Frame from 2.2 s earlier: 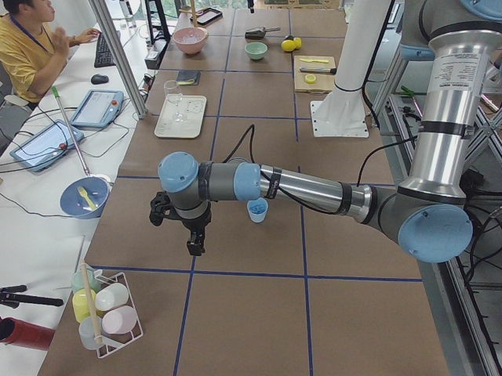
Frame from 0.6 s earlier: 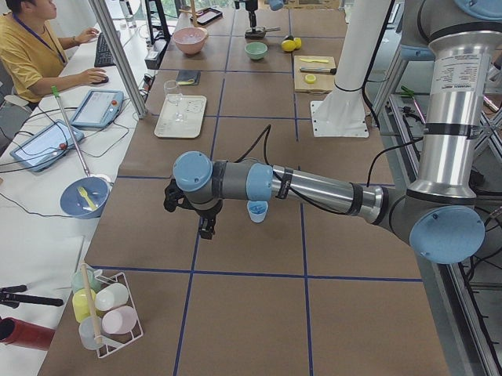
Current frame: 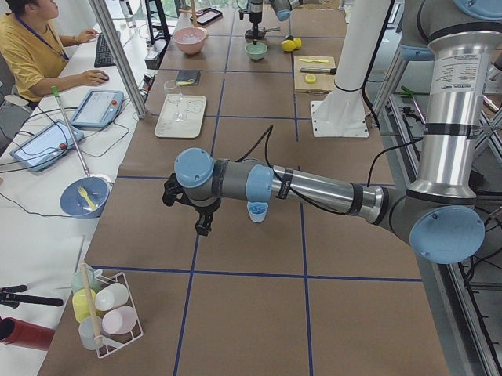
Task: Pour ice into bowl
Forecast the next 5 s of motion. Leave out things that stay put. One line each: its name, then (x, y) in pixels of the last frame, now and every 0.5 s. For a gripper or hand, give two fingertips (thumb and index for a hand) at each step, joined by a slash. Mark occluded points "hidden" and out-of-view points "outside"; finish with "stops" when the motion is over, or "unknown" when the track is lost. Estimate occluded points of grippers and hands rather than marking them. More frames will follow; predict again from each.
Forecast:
green bowl: (256, 50) (256, 50) (252, 57) (248, 68) (251, 94) (253, 119) (254, 122) stops
robot's left gripper: (208, 229)/(217, 202) (208, 228)/(217, 202) (208, 228)/(217, 201) (207, 223)/(217, 198) (206, 212)/(219, 189) (210, 199)/(222, 178) (218, 187)/(229, 169) (242, 187)/(247, 169) (259, 186)/(264, 165) (262, 195)/(266, 175) (263, 208)/(265, 191)
robot's right gripper: (256, 44)/(256, 38) (258, 50)/(257, 45) (255, 50)/(255, 49) (252, 67)/(252, 67) (254, 105)/(255, 105) (258, 118)/(259, 117) (259, 118)/(261, 116) (245, 104)/(252, 101) (241, 100)/(248, 97) (239, 98)/(246, 95) (237, 96)/(244, 93)

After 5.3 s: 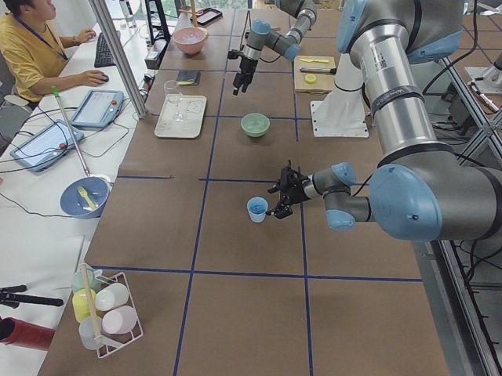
light blue cup: (257, 210) (257, 210) (257, 210) (257, 210) (255, 210) (254, 210) (253, 199) (252, 187) (251, 163) (250, 140) (251, 133)
hand on the left: (103, 72)/(109, 77) (103, 72)/(109, 77) (103, 72)/(109, 77) (102, 72)/(109, 77) (102, 73)/(108, 77) (101, 73)/(108, 78) (101, 73)/(107, 78) (101, 73)/(107, 78) (68, 42)/(74, 40) (35, 12)/(41, 2) (36, 14)/(43, 5)
robot's left gripper: (266, 213)/(268, 193) (265, 216)/(267, 196) (263, 216)/(265, 197) (261, 217)/(264, 199) (257, 220)/(259, 202) (250, 225)/(251, 206) (248, 223)/(249, 208) (246, 202)/(249, 189) (241, 167)/(247, 157) (240, 146)/(246, 140) (241, 131)/(247, 130)
robot's right gripper: (236, 95)/(244, 93) (237, 93)/(245, 91) (238, 91)/(245, 89) (238, 89)/(246, 88) (239, 87)/(246, 86) (238, 87)/(246, 85) (238, 87)/(246, 85) (239, 86)/(246, 84) (239, 83)/(247, 82) (240, 82)/(247, 81) (239, 78)/(246, 77)

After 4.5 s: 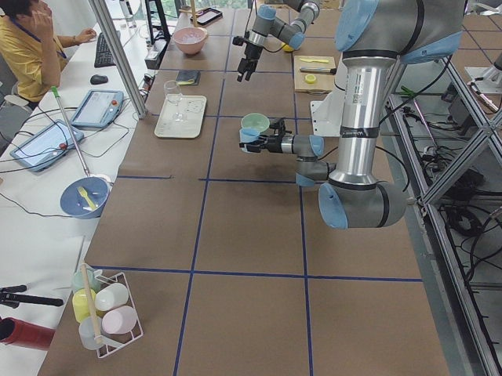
light blue cup: (250, 140) (251, 133) (253, 127) (259, 124) (261, 122) (258, 120) (254, 119) stops
robot's left gripper: (240, 146)/(246, 140) (241, 132)/(247, 130) (242, 127)/(247, 131) (251, 122)/(254, 132) (257, 113)/(258, 126) (250, 111)/(251, 125) (246, 111)/(248, 126) (246, 110)/(247, 124) (246, 111)/(247, 123) (245, 114)/(247, 123) (245, 117)/(247, 125)
robot's right gripper: (240, 82)/(247, 81) (239, 79)/(246, 77) (235, 75)/(242, 74) (233, 73)/(241, 72) (232, 71)/(240, 70) (232, 71)/(240, 70) (231, 70)/(239, 69) stops

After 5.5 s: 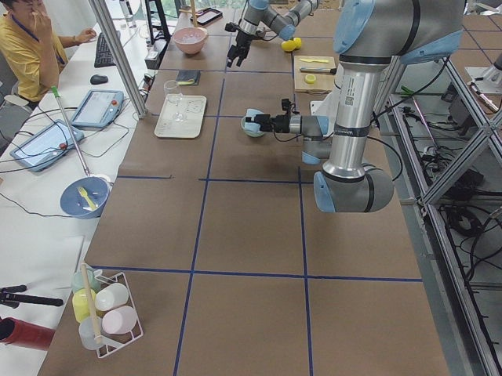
light blue cup: (253, 121) (254, 135) (255, 154) (257, 166) (259, 168) (242, 158) (226, 148) (207, 141) (198, 150) (205, 171) (217, 184)
robot's left gripper: (246, 120)/(248, 125) (247, 131)/(249, 137) (247, 154)/(250, 159) (248, 168)/(251, 171) (250, 170)/(253, 170) (245, 167)/(248, 167) (224, 151)/(226, 154) (191, 137)/(196, 143) (183, 153)/(193, 152) (193, 183)/(202, 174) (200, 207)/(205, 193)

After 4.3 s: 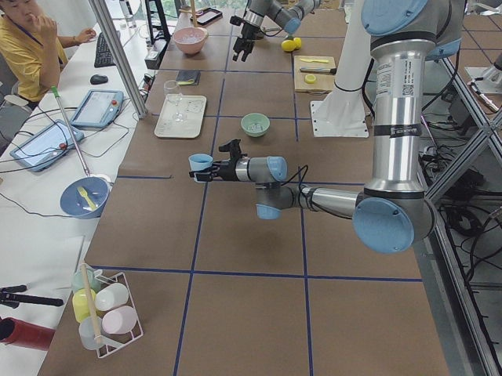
light blue cup: (201, 167) (213, 180) (226, 194) (237, 202) (245, 205) (249, 208) (251, 210) (252, 211) (253, 214) stops
robot's left gripper: (190, 173)/(200, 167) (196, 200)/(202, 188) (216, 213)/(219, 199) (232, 213)/(235, 200) (240, 216)/(243, 202) (242, 219)/(245, 206) (244, 220)/(246, 207) (245, 223)/(249, 207) (251, 224)/(256, 207) (262, 228)/(270, 211) (266, 236)/(279, 222)

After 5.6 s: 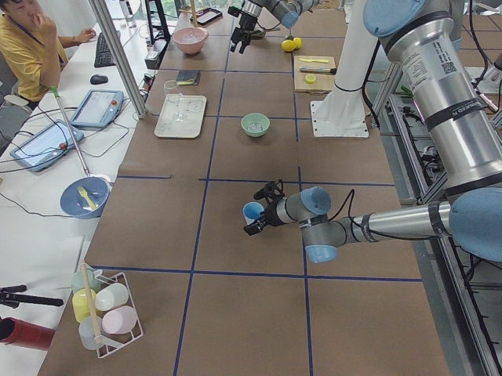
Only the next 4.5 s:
green bowl: (255, 125) (255, 125) (255, 125) (255, 125) (255, 125) (255, 125) (255, 125) (254, 118) (252, 95) (249, 72)
robot's left gripper: (242, 228)/(258, 215) (215, 223)/(231, 209) (198, 223)/(214, 207) (204, 227)/(216, 206) (209, 228)/(218, 206) stops
robot's right gripper: (233, 52)/(241, 54) (230, 49)/(238, 50) (226, 46)/(232, 45) (232, 58)/(237, 56) (250, 86)/(255, 83) (257, 110)/(261, 105) (255, 120)/(260, 114) (258, 121)/(259, 120) (256, 106)/(256, 106) (251, 74)/(251, 74)

